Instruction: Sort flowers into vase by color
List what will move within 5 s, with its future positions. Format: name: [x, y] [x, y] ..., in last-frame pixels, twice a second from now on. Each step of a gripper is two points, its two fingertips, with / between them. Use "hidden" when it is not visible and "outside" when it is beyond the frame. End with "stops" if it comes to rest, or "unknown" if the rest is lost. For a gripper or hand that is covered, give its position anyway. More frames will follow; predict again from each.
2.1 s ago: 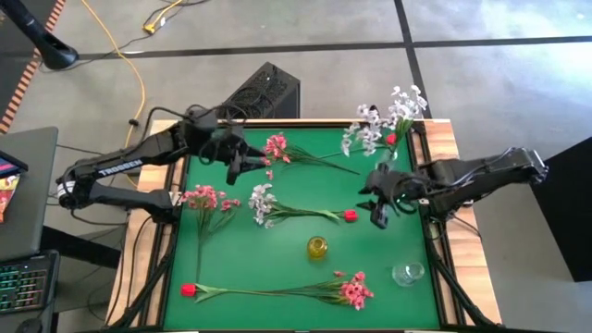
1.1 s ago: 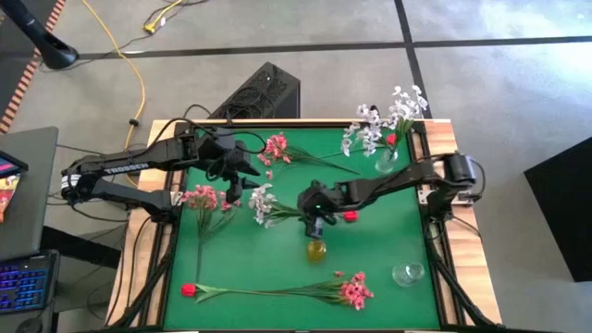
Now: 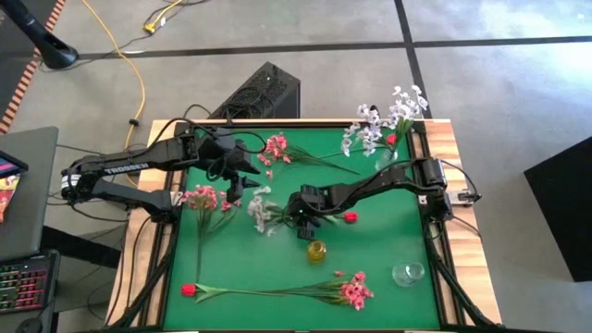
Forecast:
white flower bunch: [282, 213] [273, 205] [266, 179] [295, 153] [316, 134] [300, 148] [299, 149] [299, 150] [299, 156] [299, 162] [306, 160]
robot's left gripper: [259, 174]/[260, 185] [259, 174]/[260, 185] [257, 161]/[258, 172] [260, 136]/[260, 147] [280, 142]/[278, 152] [301, 155]/[298, 164] [302, 157]/[299, 167] [302, 157]/[301, 163] [301, 165]/[301, 165] [300, 174]/[300, 174] [300, 171]/[300, 171]
robot's right gripper: [295, 219]/[296, 211] [287, 209]/[287, 208] [282, 188]/[282, 187] [310, 171]/[310, 170] [321, 153]/[321, 152] [307, 171]/[307, 170] [307, 171]/[307, 170] [306, 172]/[306, 170] [305, 181]/[304, 177] [302, 199]/[301, 187] [302, 198]/[302, 187]

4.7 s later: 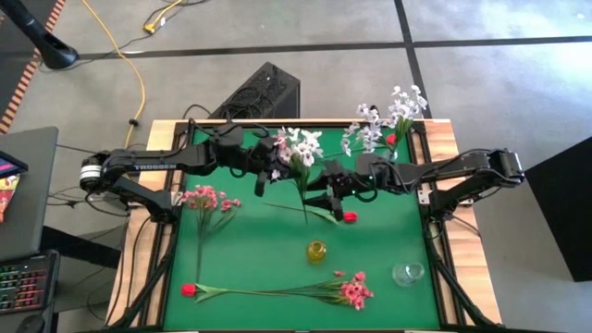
white flower bunch: [300, 165] [310, 157] [321, 149] [332, 142] [375, 131] [403, 123] [425, 120] [434, 122] [437, 122] [433, 120] [424, 121]
robot's left gripper: [300, 174]/[300, 174] [301, 170]/[301, 170] [301, 166]/[301, 170] [279, 141]/[279, 151] [273, 133]/[276, 143] stops
robot's right gripper: [303, 201]/[302, 189] [302, 195]/[302, 188] [302, 189]/[302, 189] [324, 176]/[324, 176] [368, 160]/[369, 160] [387, 152]/[387, 152] [405, 139]/[406, 139] [410, 140]/[411, 140] [413, 136]/[414, 136] [407, 134]/[408, 134] [401, 136]/[402, 136]

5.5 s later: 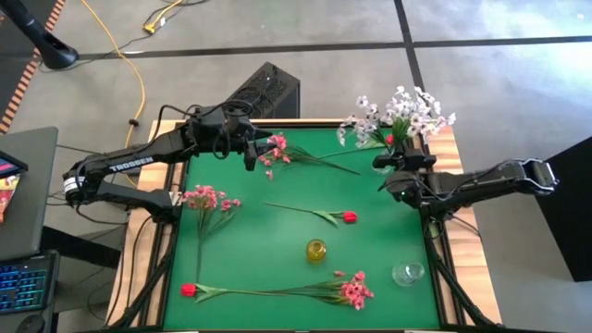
white flower bunch: [416, 121] [406, 123] [401, 127] [396, 130] [392, 133] [389, 135] stops
pale lavender flower bunch: [384, 121] [382, 119] [384, 115] [387, 110] [389, 110] [388, 110] [394, 111] [399, 113] stops
robot's right gripper: [398, 138]/[399, 138] [389, 141]/[390, 141] [385, 144]/[386, 144] [383, 145]/[385, 145] [378, 145]/[387, 141] [372, 153]/[382, 145] [386, 146]/[392, 138] [381, 145]/[388, 137] [378, 140]/[388, 132] [375, 136]/[387, 128] [376, 135]/[388, 125]

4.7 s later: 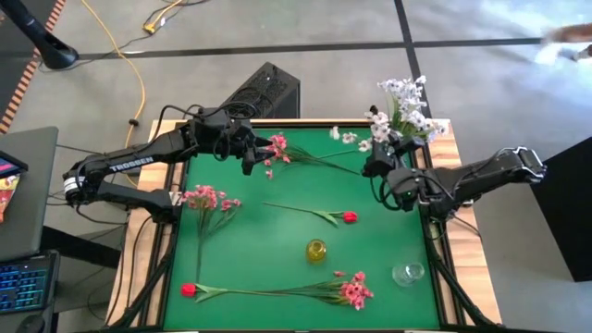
red tulip: [319, 214] [319, 214] [319, 214] [319, 214] [319, 214] [319, 214] [319, 214] [317, 214] [323, 199] [328, 183] [333, 180]
robot's left gripper: [272, 144]/[275, 153] [272, 145]/[275, 155] [272, 145]/[275, 154] [273, 145]/[275, 155] [289, 187]/[286, 200] [298, 195]/[298, 208] [297, 202]/[295, 214] [291, 210]/[291, 211] [296, 195]/[296, 195] [294, 187]/[294, 187] [302, 187]/[302, 187]
robot's right gripper: [374, 136]/[386, 127] [382, 130]/[396, 121] [397, 122]/[414, 117] [405, 122]/[411, 121] [392, 147]/[395, 140] [388, 200]/[389, 184] [381, 215]/[382, 198] [374, 209]/[377, 193] [373, 205]/[376, 189] [371, 199]/[375, 184] [363, 206]/[367, 191]

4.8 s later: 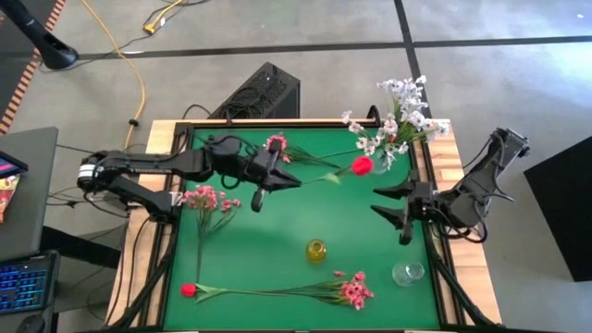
red tulip: [329, 176] [339, 187] [346, 193] [349, 189] [352, 190] [344, 205] [332, 221] [326, 218] [321, 223] [311, 227] [303, 230]
robot's left gripper: [301, 185]/[301, 185] [314, 198]/[314, 198] [322, 205]/[322, 205] [323, 204]/[323, 204] [321, 190]/[320, 193] [305, 192]/[302, 199] [292, 199]/[290, 205] [287, 201]/[285, 208] [281, 197]/[280, 204] [269, 196]/[267, 204] [258, 206]/[256, 215]
robot's right gripper: [371, 206]/[373, 190] [350, 209]/[353, 192] [334, 208]/[335, 191] [330, 197]/[332, 186] [333, 195]/[333, 194] [333, 220]/[333, 219] [322, 231]/[322, 230] [319, 226]/[319, 225] [317, 231]/[317, 230] [308, 237]/[308, 234] [315, 249]/[316, 236]

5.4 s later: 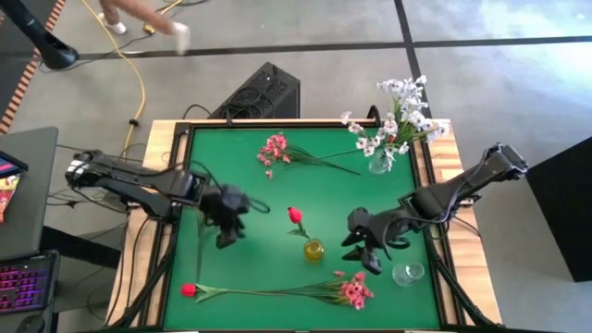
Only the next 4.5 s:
red tulip: [222, 291] [222, 291] [222, 292] [222, 290] [225, 281] [234, 238] [244, 183] [256, 183] [287, 190] [286, 188]
robot's left gripper: [243, 231]/[244, 238] [231, 272]/[231, 280] [236, 281]/[234, 289] [236, 285]/[234, 293] [236, 284]/[236, 284] [249, 237]/[249, 237] [255, 174]/[255, 174] [269, 174]/[269, 174] [298, 182]/[298, 182] [297, 179]/[297, 179]
robot's right gripper: [343, 260]/[343, 247] [366, 271]/[362, 256] [360, 264]/[358, 249] [356, 258]/[355, 243] [357, 254]/[357, 239] [355, 255]/[355, 240] [351, 254]/[350, 239] [339, 199]/[338, 185] [328, 159]/[327, 146] [310, 165]/[307, 156]

